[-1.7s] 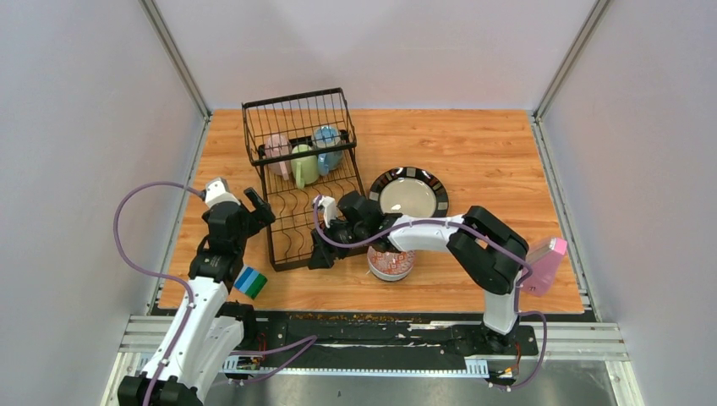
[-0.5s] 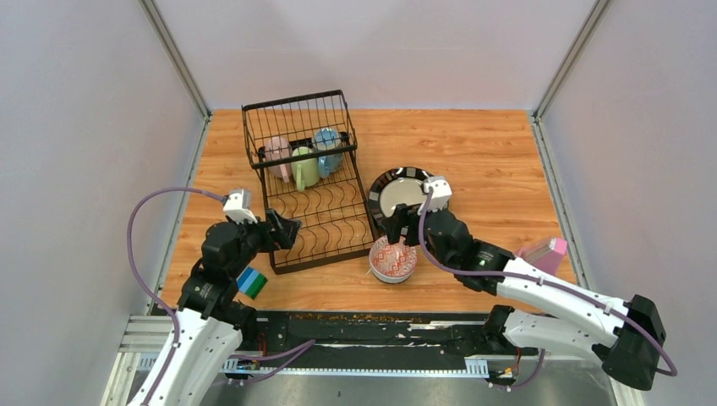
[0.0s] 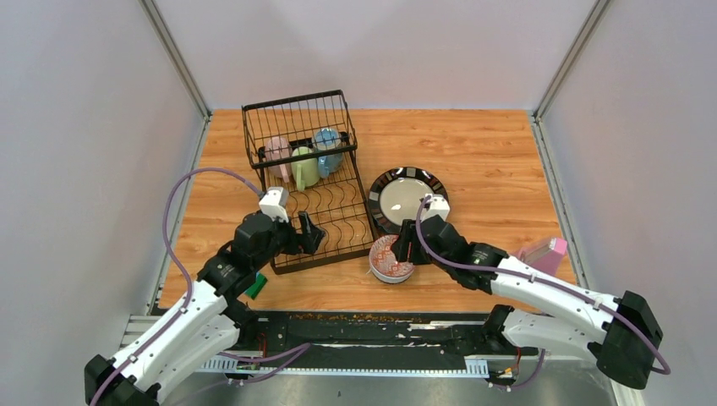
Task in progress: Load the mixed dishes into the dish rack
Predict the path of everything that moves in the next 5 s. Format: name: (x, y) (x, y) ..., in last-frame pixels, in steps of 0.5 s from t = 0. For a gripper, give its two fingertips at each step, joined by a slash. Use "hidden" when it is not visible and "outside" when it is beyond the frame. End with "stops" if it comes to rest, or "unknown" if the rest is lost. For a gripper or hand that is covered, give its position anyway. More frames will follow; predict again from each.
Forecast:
red and blue patterned bowl: (392, 258) (392, 258) (392, 258) (392, 257) (392, 256) (392, 255) (393, 252) (393, 248) (393, 246) (382, 245) (374, 239)
robot's left gripper: (295, 229)/(323, 231) (306, 222)/(333, 229) (333, 224)/(356, 235) (340, 224)/(363, 236) (345, 226)/(367, 238) (353, 229)/(374, 242) (363, 233)/(380, 246) (370, 236)/(381, 244) (376, 236)/(381, 239) (369, 235)/(369, 235) (363, 228)/(363, 228)
robot's right gripper: (393, 247)/(410, 247) (398, 246)/(416, 245) (405, 250)/(417, 249) (410, 250)/(414, 250) (412, 251)/(415, 251) (413, 249)/(416, 249) (414, 243)/(417, 243) (414, 241)/(416, 241) (412, 239)/(414, 238) (400, 241)/(403, 240) (377, 246)/(397, 237)

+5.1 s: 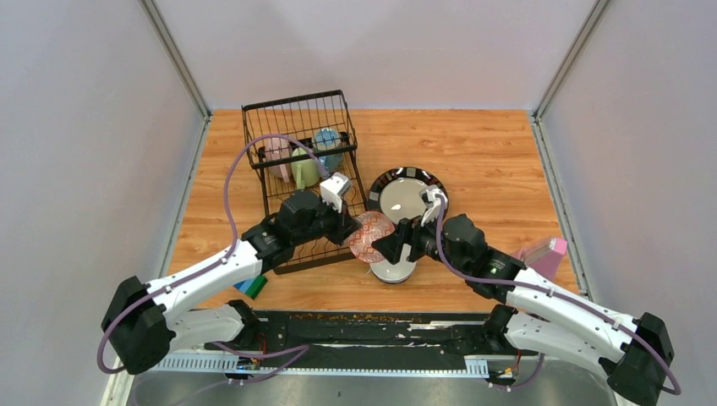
red and blue patterned bowl: (372, 237) (353, 229) (352, 228) (351, 227) (350, 225) (350, 223) (349, 211) (346, 206) (341, 197) (337, 192) (334, 191)
robot's left gripper: (359, 224)/(359, 224) (342, 218)/(342, 218) (346, 215)/(346, 215) (346, 213)/(346, 213) (342, 212)/(343, 213) (331, 207)/(345, 217) (287, 206)/(314, 209) (246, 231)/(275, 219) (249, 239)/(277, 226) stops
robot's right gripper: (373, 244)/(392, 235) (365, 237)/(381, 231) (361, 232)/(368, 227) (360, 231)/(367, 226) (355, 228)/(363, 226) (353, 226)/(364, 225) (347, 214)/(363, 211) (337, 217)/(358, 205) (332, 215)/(349, 197) (335, 212)/(347, 192) (335, 207)/(345, 188)

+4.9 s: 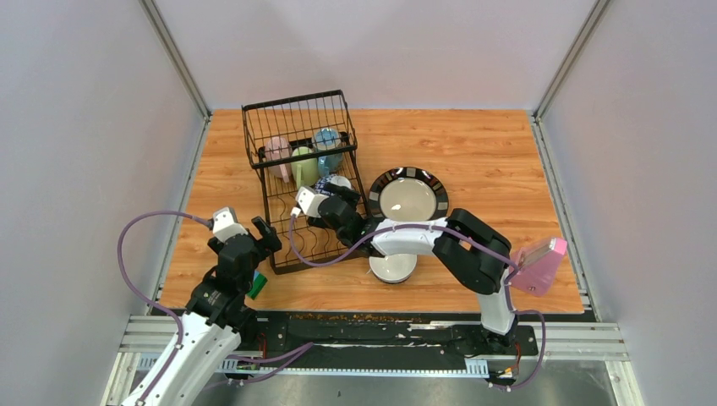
robot's left gripper: (244, 241)/(272, 228) (244, 242)/(272, 229) (246, 243)/(275, 230) (248, 243)/(276, 231) (257, 233)/(285, 225) (274, 224)/(303, 222) (284, 215)/(312, 217) (273, 207)/(302, 205) (315, 224)/(337, 228) (339, 252)/(361, 258) (348, 248)/(371, 252)
robot's right gripper: (334, 208)/(344, 188) (336, 212)/(346, 189) (337, 206)/(349, 186) (342, 202)/(355, 188) (340, 200)/(357, 187) (356, 204)/(377, 193) (386, 195)/(415, 193) (416, 202)/(444, 213) (410, 226)/(430, 234) (403, 256)/(422, 262) (407, 258)/(419, 261)

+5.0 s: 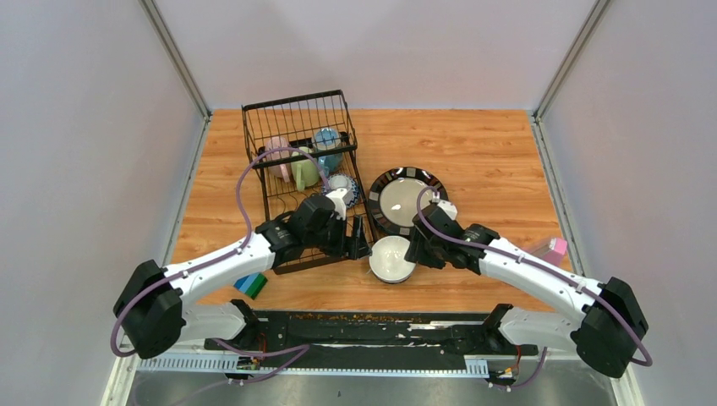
white bowl: (392, 259) (392, 259) (394, 257) (395, 255) (393, 248) (391, 242) (390, 242) (386, 241) (385, 238) stops
robot's left gripper: (348, 248)/(371, 252) (349, 248)/(371, 253) (354, 245)/(376, 249) (360, 242)/(380, 245) (366, 242)/(385, 247) (368, 241)/(379, 245) (359, 238)/(375, 243) (363, 236)/(372, 239) (362, 234)/(373, 237) (363, 234)/(369, 237) (362, 234)/(363, 235)
robot's right gripper: (407, 258)/(419, 261) (410, 256)/(418, 258) (414, 259)/(416, 259) (415, 256)/(417, 256) (413, 249)/(414, 249) (409, 242)/(411, 243) (407, 244)/(408, 245) (405, 242)/(406, 243) (404, 240)/(405, 240) (404, 238)/(406, 238) (398, 239)/(402, 240)

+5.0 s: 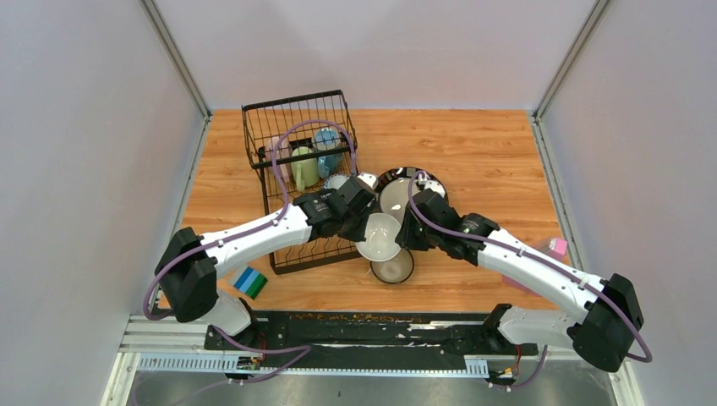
white bowl: (380, 237) (373, 241) (362, 223) (362, 217) (364, 212) (363, 210) (361, 210) (359, 212) (357, 218) (357, 221) (352, 216)
robot's left gripper: (362, 234)/(363, 235) (358, 240)/(359, 241) (355, 224)/(355, 224) (360, 213)/(361, 213) (362, 212)/(362, 212) (361, 211)/(361, 211) (358, 212)/(359, 212) (354, 216)/(358, 215) (345, 221)/(352, 220) (329, 224)/(341, 222) (294, 224)/(315, 220)
robot's right gripper: (398, 239)/(402, 240) (383, 226)/(407, 232) (384, 217)/(400, 225) (382, 217)/(392, 224) (374, 214)/(382, 219) (368, 209)/(378, 214) (366, 209)/(376, 213) (362, 211)/(373, 217) (359, 213)/(371, 220) (359, 217)/(373, 225) (348, 207)/(367, 210)

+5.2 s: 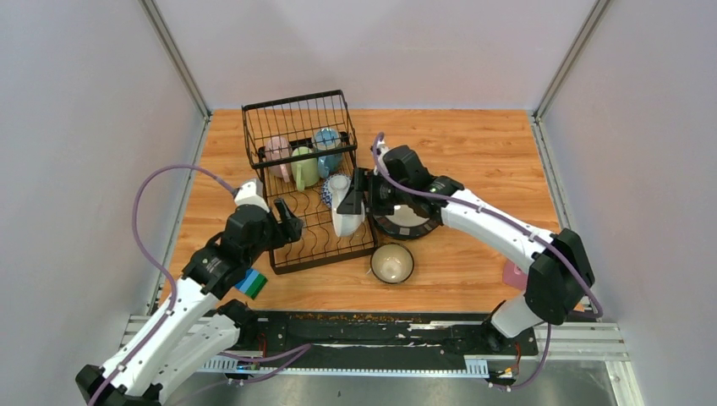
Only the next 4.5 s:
white bowl: (348, 212) (335, 219) (324, 214) (314, 209) (306, 206) (305, 205) (305, 205) (305, 205) hidden hidden
robot's left gripper: (278, 228)/(302, 221) (248, 245)/(277, 231) (239, 256)/(265, 235) (217, 256)/(239, 231) (203, 258)/(224, 232) stops
robot's right gripper: (340, 211)/(361, 211) (323, 220)/(348, 211) (312, 232)/(334, 217) (304, 231)/(324, 213) (294, 221)/(313, 202) (291, 221)/(310, 201) stops

